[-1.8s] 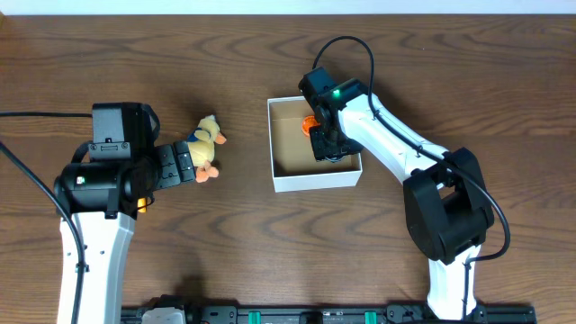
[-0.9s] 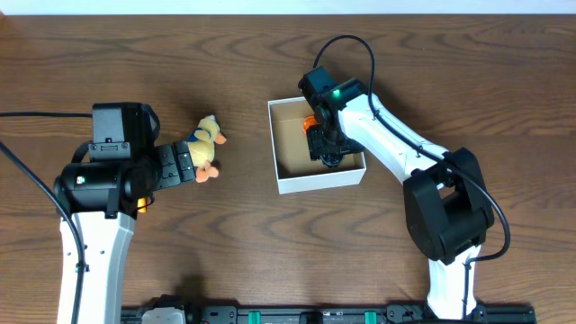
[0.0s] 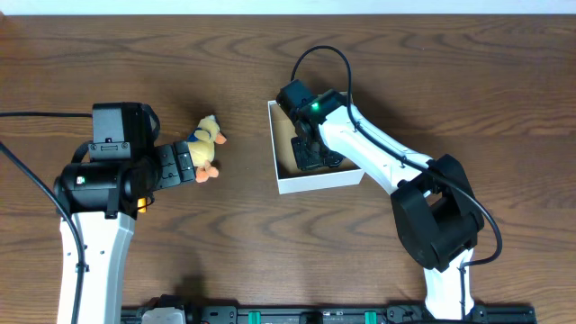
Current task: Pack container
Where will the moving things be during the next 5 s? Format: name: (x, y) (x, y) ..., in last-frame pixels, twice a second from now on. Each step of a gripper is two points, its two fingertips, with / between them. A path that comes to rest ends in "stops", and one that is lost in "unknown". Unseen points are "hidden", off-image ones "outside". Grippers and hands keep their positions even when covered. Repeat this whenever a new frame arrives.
black round cap: (331, 157) (331, 157) (343, 154) (349, 149) (349, 149) (349, 149) (349, 149) (346, 152) stops
robot's left gripper: (133, 172)/(183, 161) (133, 172)/(183, 162) (133, 172)/(183, 162) (133, 172)/(183, 162) (133, 173)/(183, 162) (145, 163)/(188, 154) (199, 138)/(232, 137) (226, 139)/(257, 141) (241, 126)/(272, 129) (241, 124)/(272, 128) (159, 123)/(202, 119)
robot's right gripper: (317, 162)/(319, 162) (312, 159)/(318, 158) (328, 153)/(335, 152) (326, 153)/(333, 153) (327, 126)/(332, 125) (414, 123)/(416, 123) (392, 150)/(394, 151) (372, 159)/(375, 159) (370, 164)/(372, 165) (370, 164)/(373, 164) (395, 148)/(404, 150)

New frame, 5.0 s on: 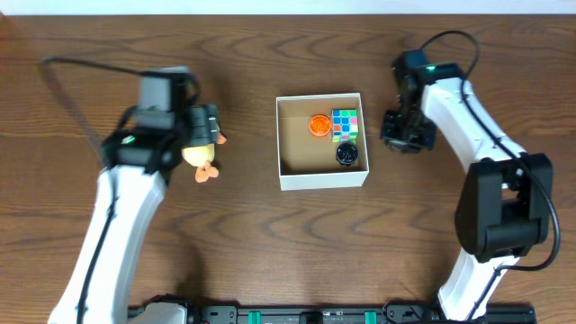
plush duck with blue scarf: (205, 148) (205, 148) (205, 148) (203, 138) (202, 128) (200, 118) hidden hidden (303, 129) stops
robot's left gripper: (159, 123)/(202, 119) (149, 138)/(195, 140) (167, 133)/(207, 145) (182, 139)/(218, 152) (194, 150)/(216, 157) (190, 120)/(203, 124) (250, 95)/(260, 105) (302, 108)/(307, 119) (304, 118)/(308, 127) (297, 105)/(311, 143) (291, 94)/(309, 133)
robot's right gripper: (395, 148)/(404, 150) (424, 108)/(450, 115) (429, 113)/(456, 120) (429, 113)/(455, 120) (429, 117)/(456, 124) stops

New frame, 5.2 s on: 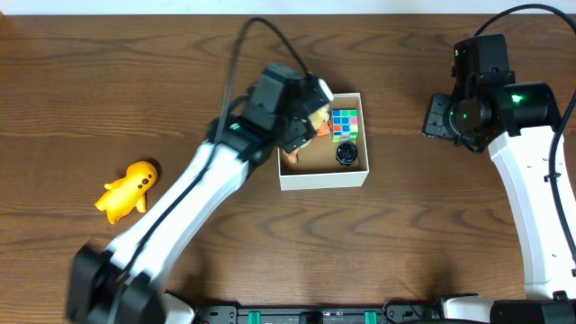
yellow-orange toy figure: (128, 192) (128, 192) (128, 192) (128, 192) (129, 194) (131, 195) (134, 184) (181, 156) (262, 133) (302, 139) (314, 149)
robot's left gripper: (273, 83)/(300, 122) (113, 145)/(164, 146) (97, 169)/(141, 173) (97, 172)/(138, 182) (108, 179)/(146, 189) (130, 187)/(148, 191) (139, 187)/(145, 187) (176, 129)/(181, 132) (290, 108)/(292, 113) (318, 130)/(319, 134) (323, 141)/(324, 145)
robot's right gripper: (430, 121)/(456, 127) (432, 121)/(458, 127) (431, 121)/(458, 127) (431, 121)/(458, 127) (431, 123)/(459, 129) (432, 123)/(460, 129) (432, 123)/(461, 129) (433, 122)/(461, 128) (433, 121)/(461, 127) (443, 119)/(471, 127) (480, 124)/(507, 137)

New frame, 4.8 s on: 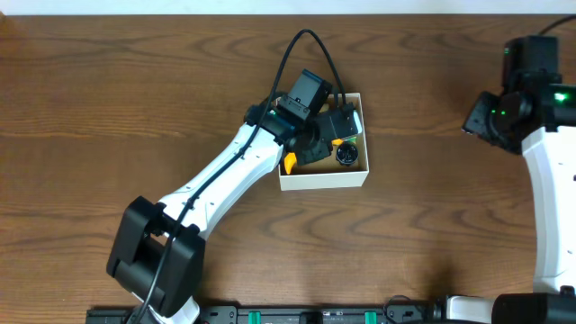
robot's left gripper: (323, 137)/(324, 141) (322, 143)/(324, 151) (320, 133)/(327, 161) (283, 111)/(302, 144) (158, 82)/(205, 95) (134, 92)/(184, 99) (135, 156)/(189, 164) (128, 192)/(183, 195) stops
robot's right gripper: (477, 122)/(503, 135) (479, 124)/(506, 138) (479, 126)/(506, 139) (474, 126)/(504, 137) (402, 76)/(452, 81) (413, 74)/(464, 78) (440, 152)/(495, 163) (450, 183)/(504, 199) (449, 194)/(502, 210) (459, 209)/(514, 222) (442, 172)/(494, 180)

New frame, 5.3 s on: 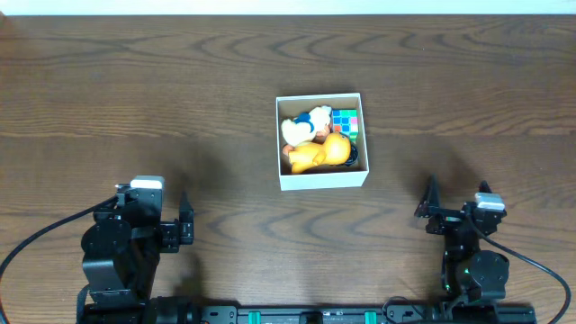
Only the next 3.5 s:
robot's left gripper: (127, 192)/(183, 195) (127, 192)/(182, 195) (127, 192)/(183, 195) (137, 201)/(190, 201) (150, 184)/(197, 182) (146, 187)/(192, 180) stops

